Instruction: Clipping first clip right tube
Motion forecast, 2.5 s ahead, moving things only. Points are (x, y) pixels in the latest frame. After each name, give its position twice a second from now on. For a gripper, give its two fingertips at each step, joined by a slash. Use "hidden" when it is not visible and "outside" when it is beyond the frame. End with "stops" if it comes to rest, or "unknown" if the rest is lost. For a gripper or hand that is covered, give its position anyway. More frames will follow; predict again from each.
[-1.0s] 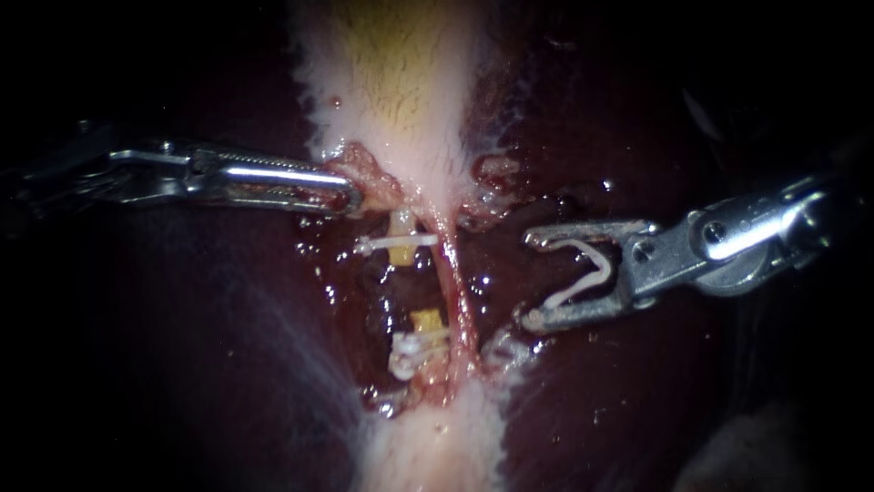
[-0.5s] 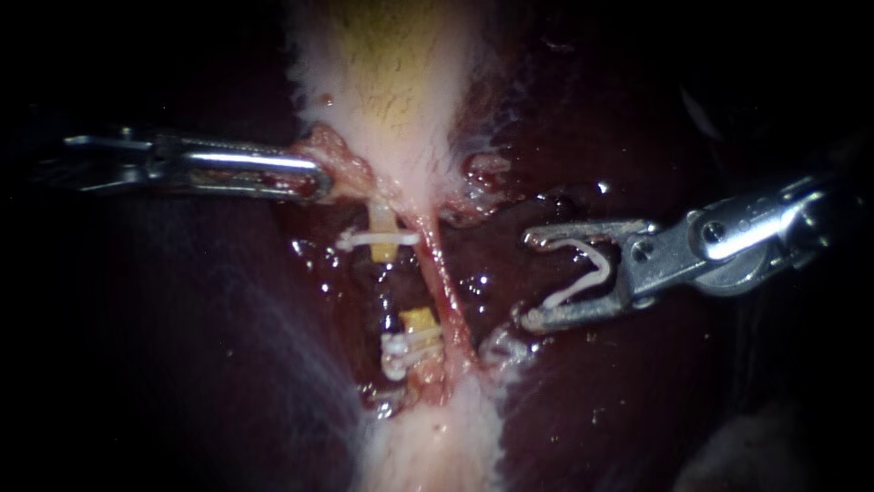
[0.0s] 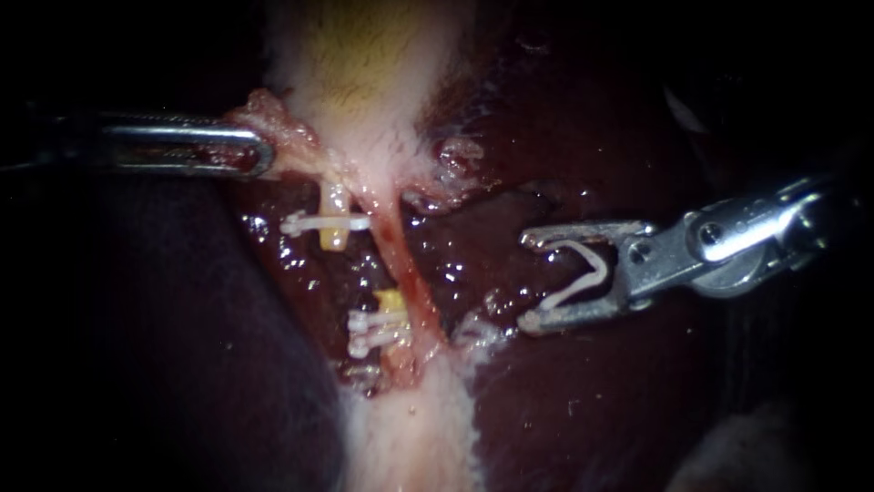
white surgical clip: (575, 275) (512, 280) (442, 318) (414, 336) (407, 383) (399, 359)
right gripper: (522, 239)/(519, 324) (468, 246)/(456, 327) (408, 287)/(391, 361) (373, 305)/(361, 384) (355, 357)/(354, 432) (354, 353)/(344, 373)

